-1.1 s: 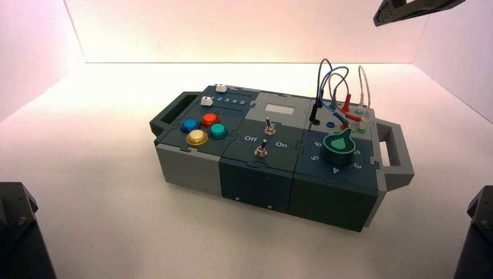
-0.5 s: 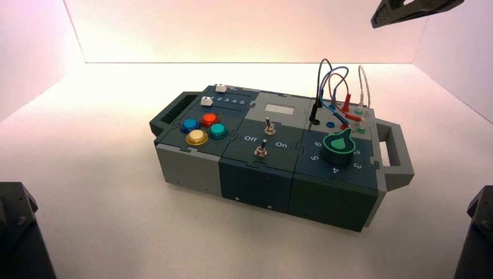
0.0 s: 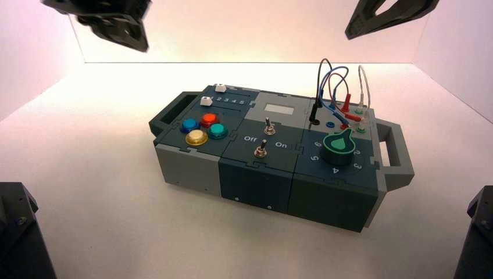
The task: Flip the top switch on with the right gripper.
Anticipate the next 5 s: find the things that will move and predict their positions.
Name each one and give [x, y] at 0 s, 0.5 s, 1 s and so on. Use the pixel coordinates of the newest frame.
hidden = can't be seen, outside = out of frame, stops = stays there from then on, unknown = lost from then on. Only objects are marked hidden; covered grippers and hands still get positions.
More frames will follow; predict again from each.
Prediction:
robot's left gripper: [136, 43] [181, 86] [184, 98] [178, 103] stops
robot's right gripper: [373, 23] [363, 29] [323, 34] [302, 57] [278, 79] [254, 101] [255, 115] [263, 116] [271, 110] [310, 118] unknown

